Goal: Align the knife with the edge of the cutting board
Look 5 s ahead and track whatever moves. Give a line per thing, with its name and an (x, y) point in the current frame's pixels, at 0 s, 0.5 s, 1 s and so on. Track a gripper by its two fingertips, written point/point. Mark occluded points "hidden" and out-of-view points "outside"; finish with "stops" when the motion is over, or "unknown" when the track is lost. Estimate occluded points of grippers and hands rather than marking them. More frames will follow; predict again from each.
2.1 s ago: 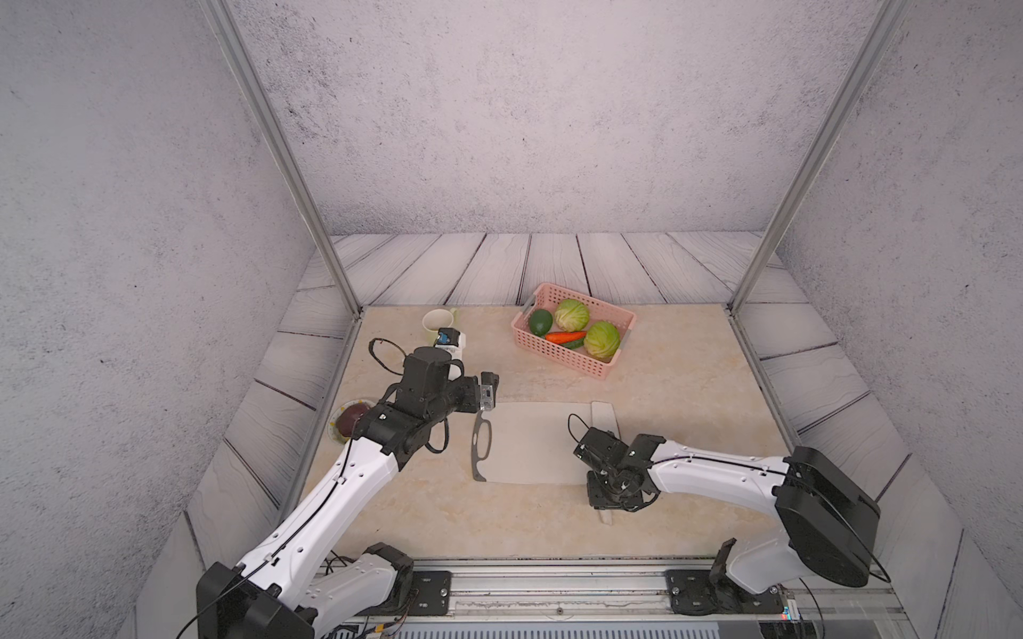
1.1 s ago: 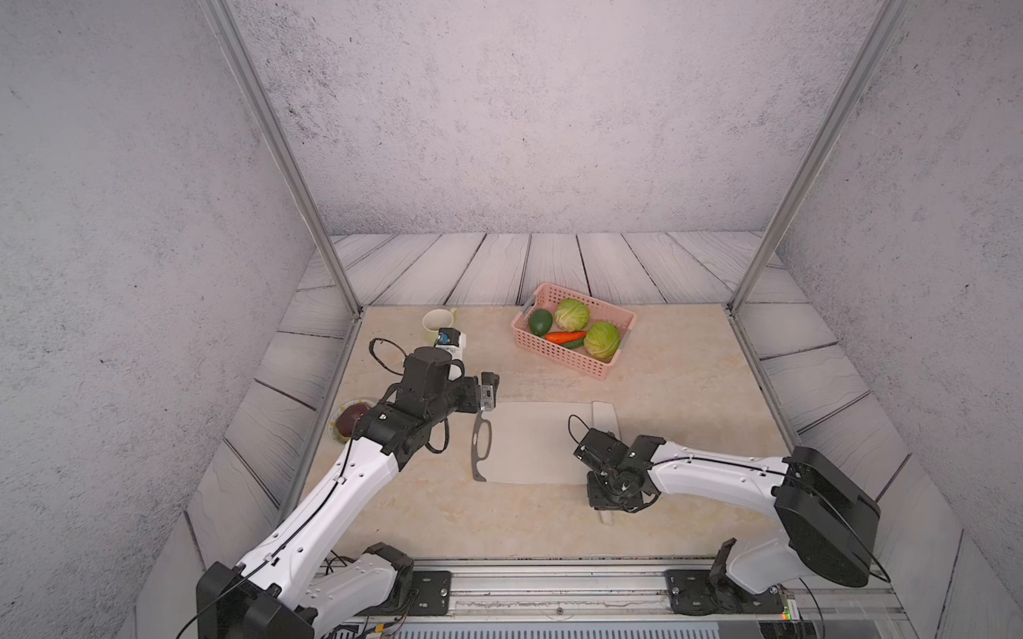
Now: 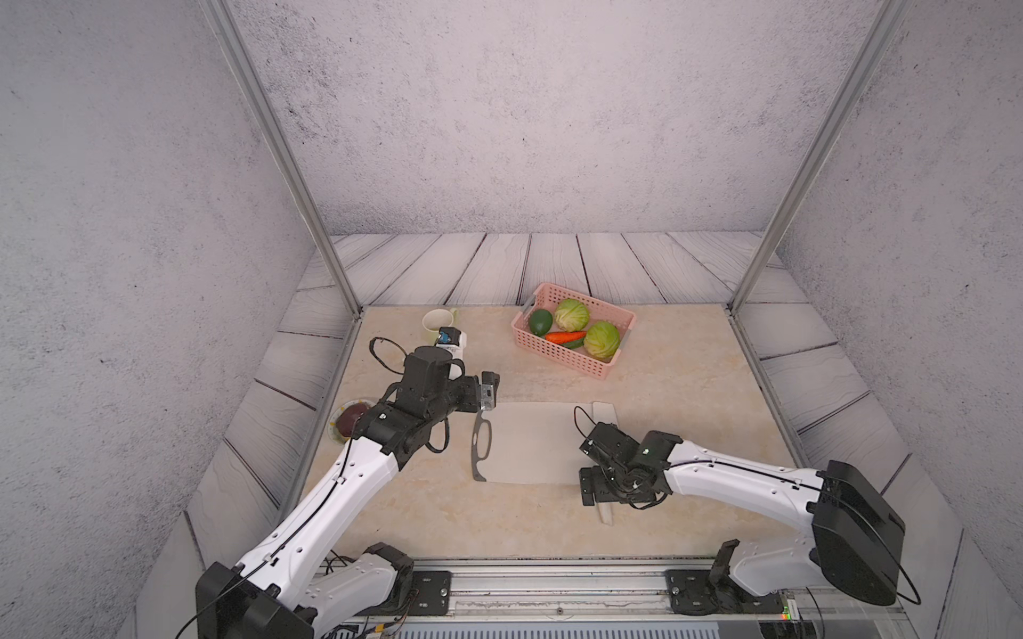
robot's left gripper: (455, 375)/(498, 378) (451, 375)/(494, 378) (445, 376)/(489, 378) (417, 375)/(461, 370) (392, 382)/(434, 368) (370, 397)/(412, 378) (343, 411)/(384, 386) (344, 415)/(386, 393) (357, 406)/(399, 391) (373, 397)/(415, 388) (380, 393)/(422, 388)
robot's right gripper: (585, 493)/(628, 491) (590, 459)/(633, 458) (618, 422)/(660, 428) (642, 403)/(682, 417) (664, 385)/(702, 403) (699, 375)/(734, 400) (721, 386)/(753, 416) (718, 394)/(751, 423) (712, 389)/(745, 414) (711, 386)/(746, 409) (709, 387)/(747, 406)

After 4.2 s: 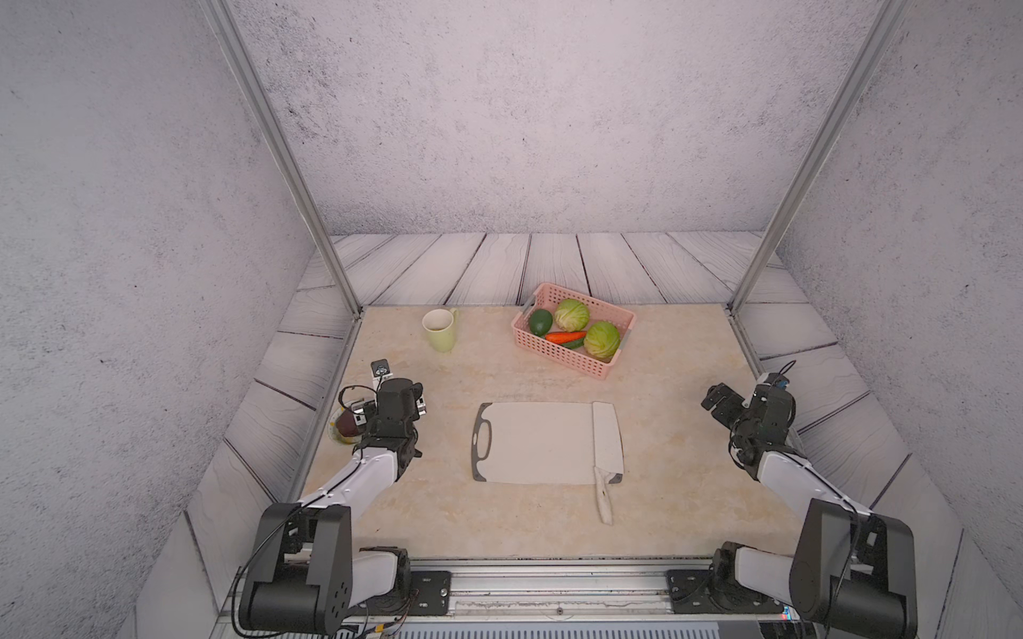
robot's left gripper: (363, 402)/(405, 389) (374, 396)/(416, 389) (381, 391)/(423, 387) (393, 391)/(433, 390) stops
robot's right gripper: (712, 389)/(745, 413) (710, 386)/(746, 407) (705, 383)/(744, 400) (695, 390)/(734, 404) (682, 384)/(722, 393) (670, 388)/(710, 392) stops

